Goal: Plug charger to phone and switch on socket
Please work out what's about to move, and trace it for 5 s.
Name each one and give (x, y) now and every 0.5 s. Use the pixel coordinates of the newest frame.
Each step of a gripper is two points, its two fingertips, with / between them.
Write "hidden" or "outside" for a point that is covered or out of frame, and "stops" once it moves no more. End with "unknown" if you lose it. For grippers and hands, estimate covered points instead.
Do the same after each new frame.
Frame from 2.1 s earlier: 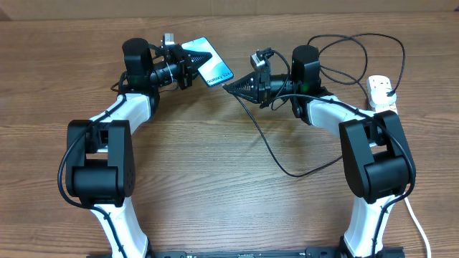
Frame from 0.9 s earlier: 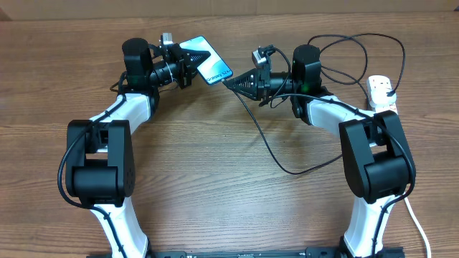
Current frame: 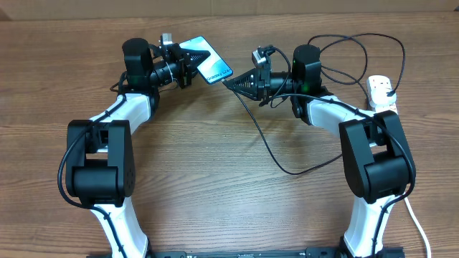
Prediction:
blue-screen smartphone: (206, 60) (206, 59) (207, 59) (208, 59) (207, 58) (204, 57) (208, 57) (200, 56) stops
robot's left gripper: (209, 54)/(209, 54) (209, 54)/(209, 54) (210, 54)/(210, 54) (211, 54)/(211, 54) (210, 54)/(210, 53) (208, 51)/(208, 51) (211, 52)/(211, 52) (203, 51)/(203, 51) stops

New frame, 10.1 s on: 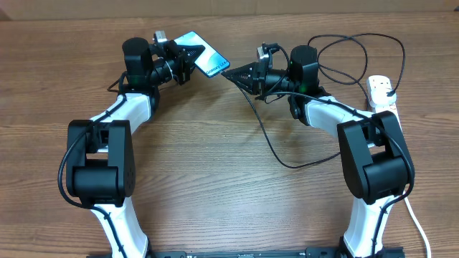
blue-screen smartphone: (202, 54) (204, 54) (204, 52) (206, 53) (210, 54) (221, 57) (210, 72) (215, 86) (219, 89) (223, 99) (221, 106)
black charger cable plug: (225, 75) (227, 74) (227, 72) (227, 73) (231, 75) (241, 82) (228, 98) (225, 117) (223, 123) (225, 131) (223, 136)
robot's left gripper: (205, 49)/(205, 49) (206, 48)/(206, 48) (207, 47)/(207, 47) (209, 48)/(209, 48) (212, 48)/(212, 48) (222, 51)/(222, 51) (210, 65)/(210, 65) (221, 91)/(222, 90) (221, 81)/(221, 81) (229, 97)/(229, 97) (216, 107)/(225, 103)
robot's right gripper: (229, 75)/(229, 75) (230, 74)/(230, 74) (231, 73)/(231, 73) (230, 74)/(230, 75) (230, 75)/(230, 75) (230, 69)/(230, 73) (285, 46)/(280, 50) (278, 57)/(278, 71) (277, 75)/(287, 92) (280, 89)/(296, 104) (273, 96)/(291, 110)

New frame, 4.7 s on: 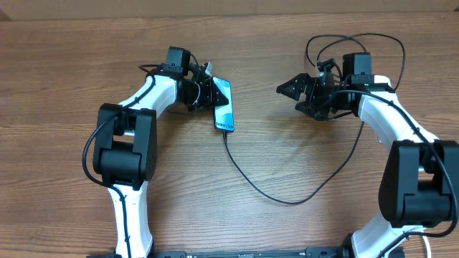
blue-screen smartphone: (223, 104) (220, 107) (216, 109) (213, 112) stops
black charger cable plug: (224, 135) (222, 137) (219, 138) stops
robot's left gripper: (223, 103)/(228, 101) (213, 108)/(222, 104) (211, 108)/(221, 104) (194, 114)/(220, 104) (164, 115)/(193, 100) (199, 72)/(234, 69) (224, 77)/(261, 80) stops
robot's right gripper: (279, 91)/(296, 106) (272, 97)/(291, 110) (278, 93)/(298, 105) (285, 99)/(309, 109) (332, 104)/(366, 117) (402, 100)/(429, 125) (413, 106)/(413, 106) (396, 104)/(396, 104) (393, 105)/(393, 105) (392, 106)/(392, 106) (389, 108)/(389, 108)

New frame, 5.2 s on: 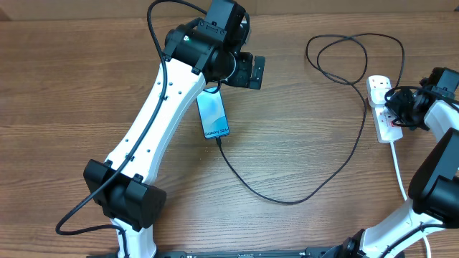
robot's left gripper: (222, 73)/(259, 77) (219, 76)/(256, 80) (209, 93)/(245, 98) (170, 110)/(215, 118) (156, 167)/(196, 174) (155, 168)/(195, 170) (157, 168)/(196, 169) (130, 123)/(172, 128) (120, 143)/(161, 144) (129, 151)/(166, 152) (129, 151)/(166, 152)
robot's right gripper: (389, 108)/(389, 108) (385, 109)/(385, 109) (341, 111)/(341, 111) (293, 140)/(329, 139) (267, 176)/(300, 162) (265, 177)/(297, 165) (261, 178)/(293, 166) (258, 181)/(291, 170) stops

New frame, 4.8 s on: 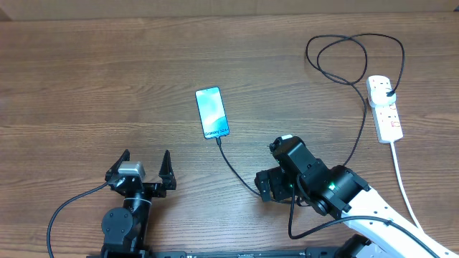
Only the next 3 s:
robot's right gripper: (258, 182)/(291, 171) (258, 182)/(291, 171) (261, 185)/(294, 175) (303, 126)/(337, 127) (321, 144)/(353, 142) (311, 150)/(344, 144) (311, 150)/(344, 144)

